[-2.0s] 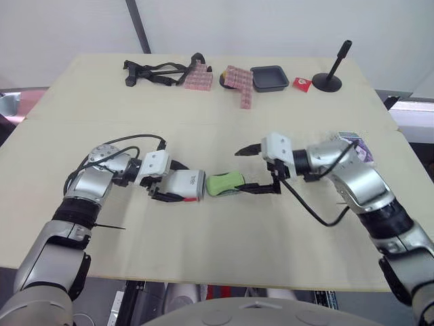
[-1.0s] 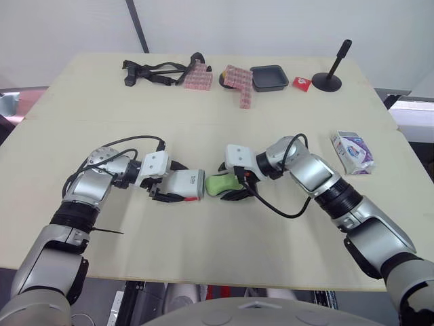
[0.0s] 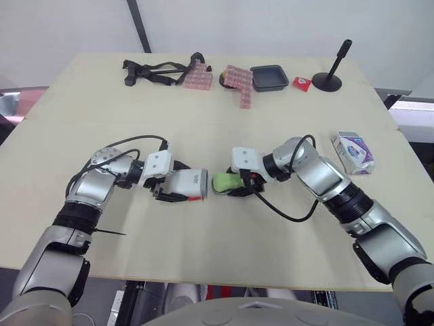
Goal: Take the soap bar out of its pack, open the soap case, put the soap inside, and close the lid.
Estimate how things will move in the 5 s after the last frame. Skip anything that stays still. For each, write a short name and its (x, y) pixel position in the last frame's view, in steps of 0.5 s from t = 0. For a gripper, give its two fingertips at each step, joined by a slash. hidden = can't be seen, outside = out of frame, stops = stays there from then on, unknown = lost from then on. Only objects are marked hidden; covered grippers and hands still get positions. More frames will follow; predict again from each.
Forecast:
green soap bar: (231, 181) (232, 180) (237, 179) (246, 179) (247, 180) (249, 181) (246, 182) (236, 182) (220, 181) (224, 183) (228, 184)
grey inner soap tray: (231, 184) (231, 183) (236, 182) (245, 182) (246, 183) (248, 184) (245, 184) (236, 184) (221, 183) (225, 185) (228, 186)
white soap case with red tab: (188, 184) (198, 183) (207, 181) (212, 180) (212, 181) (212, 181) (212, 181) (212, 181) (213, 181) (217, 183) (221, 185)
left gripper: (192, 169)/(189, 198) (201, 168)/(199, 198) (210, 167)/(209, 196) (214, 166)/(214, 195) (214, 166)/(214, 196) (214, 167)/(214, 196) (214, 167)/(214, 196) (215, 167)/(214, 196) (216, 167)/(214, 196) (220, 169)/(219, 199) (223, 171)/(223, 201)
right gripper: (226, 173)/(227, 195) (225, 171)/(226, 194) (227, 170)/(228, 193) (239, 172)/(240, 193) (258, 177)/(258, 190) (277, 182)/(276, 187) (270, 184)/(269, 188) (257, 183)/(256, 187) (244, 179)/(243, 181) (252, 180)/(250, 185) (261, 181)/(257, 189)

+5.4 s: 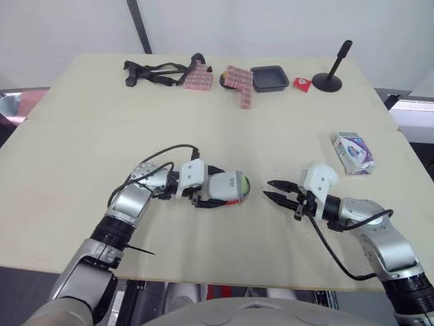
green soap bar: (231, 185) (235, 184) (236, 182) (236, 182) (237, 182) (237, 182) (238, 181) (238, 180) (239, 182) (242, 182) (249, 178)
grey inner soap tray: (231, 187) (235, 185) (237, 183) (238, 183) (239, 183) (239, 183) (239, 182) (239, 182) (241, 183) (243, 184) (250, 179)
white soap case with red tab: (224, 187) (229, 184) (230, 183) (231, 183) (232, 183) (233, 183) (233, 182) (233, 181) (234, 183) (237, 184) (243, 181)
left gripper: (227, 173)/(227, 203) (231, 169)/(231, 200) (233, 168)/(233, 199) (234, 168)/(235, 199) (235, 168)/(235, 199) (235, 168)/(236, 199) (236, 167)/(236, 198) (236, 166)/(237, 197) (235, 167)/(236, 200) (224, 168)/(226, 199) (222, 166)/(227, 194)
right gripper: (267, 182)/(262, 192) (264, 196)/(254, 206) (244, 190)/(239, 190) (240, 187)/(234, 184) (239, 189)/(232, 188) (238, 189)/(231, 189) (239, 188)/(233, 188) (240, 187)/(234, 186) (241, 188)/(235, 188) (244, 188)/(238, 189) (252, 178)/(243, 188)

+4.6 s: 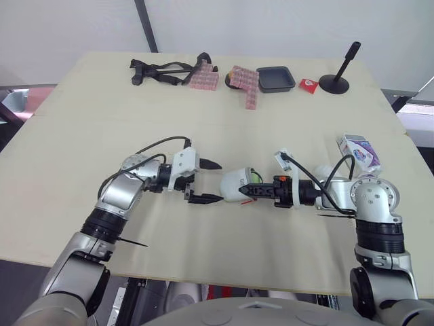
green soap bar: (242, 183) (250, 172) (256, 166) (261, 174) (259, 176) (260, 176) (260, 177) (260, 177) (259, 179) (250, 176) (242, 178)
grey inner soap tray: (243, 184) (251, 173) (257, 166) (261, 175) (259, 177) (260, 177) (260, 177) (260, 178) (259, 179) (250, 176) (242, 177)
white soap case with red tab: (237, 185) (244, 175) (253, 168) (259, 176) (257, 179) (257, 179) (257, 180) (257, 180) (256, 181) (249, 179) (241, 181)
left gripper: (222, 168)/(224, 198) (226, 162)/(230, 190) (242, 155)/(248, 184) (255, 157)/(260, 189) (256, 162)/(261, 195) (256, 164)/(261, 193) (256, 168)/(261, 188) (256, 168)/(261, 188) (253, 169)/(258, 189) (242, 167)/(246, 186) (233, 169)/(238, 188)
right gripper: (244, 188)/(238, 190) (254, 170)/(245, 183) (262, 159)/(256, 179) (267, 167)/(264, 187) (266, 168)/(264, 189) (267, 169)/(265, 189) (267, 169)/(265, 190) (267, 169)/(265, 191) (270, 167)/(268, 194) (276, 162)/(269, 189) (281, 170)/(271, 195)

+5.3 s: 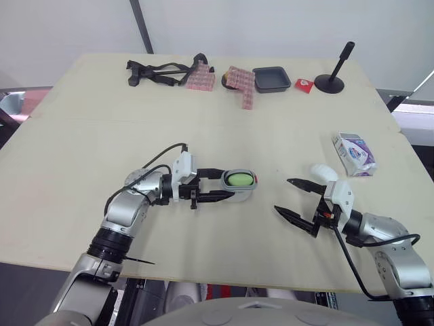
green soap bar: (239, 183) (237, 192) (238, 198) (237, 198) (238, 197) (240, 196) (241, 196) (241, 196) (242, 195) (243, 194) (246, 192)
grey inner soap tray: (239, 182) (237, 192) (237, 198) (236, 197) (237, 197) (239, 196) (240, 195) (241, 195) (241, 195) (242, 194) (245, 192)
white soap case with red tab: (238, 185) (237, 195) (237, 201) (236, 201) (237, 200) (239, 199) (240, 198) (240, 198) (241, 198) (242, 197) (245, 195)
white soap case lid: (323, 175) (323, 175) (323, 175) (323, 175) (325, 176) (326, 178) (327, 179) (327, 179) (324, 177) (307, 170) (274, 170)
left gripper: (230, 174)/(235, 194) (229, 182)/(233, 203) (230, 187)/(233, 209) (229, 186)/(232, 209) (230, 186)/(232, 208) (232, 185)/(234, 207) (233, 185)/(235, 207) (233, 185)/(236, 207) (233, 184)/(236, 206) (235, 184)/(237, 205) (239, 181)/(241, 203)
right gripper: (286, 180)/(274, 206) (289, 185)/(277, 212) (292, 186)/(281, 213) (292, 183)/(280, 209) (306, 172)/(293, 197) (328, 157)/(314, 179) (332, 164)/(319, 185) (330, 167)/(318, 189) (328, 169)/(319, 184) (311, 160)/(305, 178) (274, 158)/(275, 181)

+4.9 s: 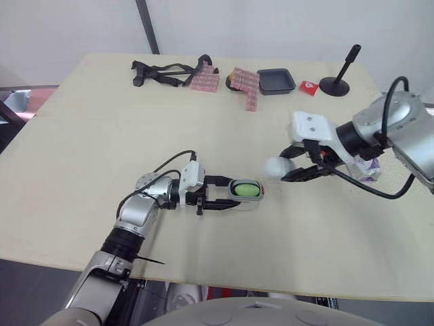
white soap case lid: (280, 168) (254, 177) (249, 183) stops
right gripper: (279, 156)/(280, 179) (256, 164)/(257, 187) (249, 169)/(251, 193) (248, 169)/(249, 193) (247, 170)/(248, 193) (246, 170)/(248, 204) (250, 173)/(253, 208) (273, 182)/(273, 208) (281, 179)/(280, 190) (269, 176)/(268, 184) (257, 173)/(256, 178)

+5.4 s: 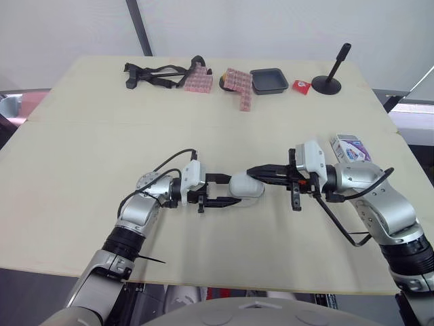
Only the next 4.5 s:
white soap case with red tab: (245, 193) (245, 193) (245, 193) (244, 193) (242, 192) (237, 200) (236, 205) (236, 209) stops
white soap case lid: (246, 184) (246, 184) (246, 184) (246, 184) (243, 178) (237, 177) (237, 180) (237, 184) stops
left gripper: (239, 179)/(241, 200) (239, 179)/(241, 200) (239, 179)/(241, 200) (238, 179)/(241, 199) (236, 178)/(240, 195) (233, 189)/(236, 193) (233, 195)/(236, 195) (229, 195)/(234, 195) (207, 177)/(216, 187) (185, 160)/(198, 180)
right gripper: (247, 170)/(247, 173) (247, 171)/(247, 174) (247, 172)/(247, 174) (248, 171)/(248, 174) (273, 163)/(268, 189) (280, 165)/(274, 199) (279, 173)/(274, 210) (278, 179)/(274, 216) (284, 172)/(277, 204) (290, 165)/(279, 192)

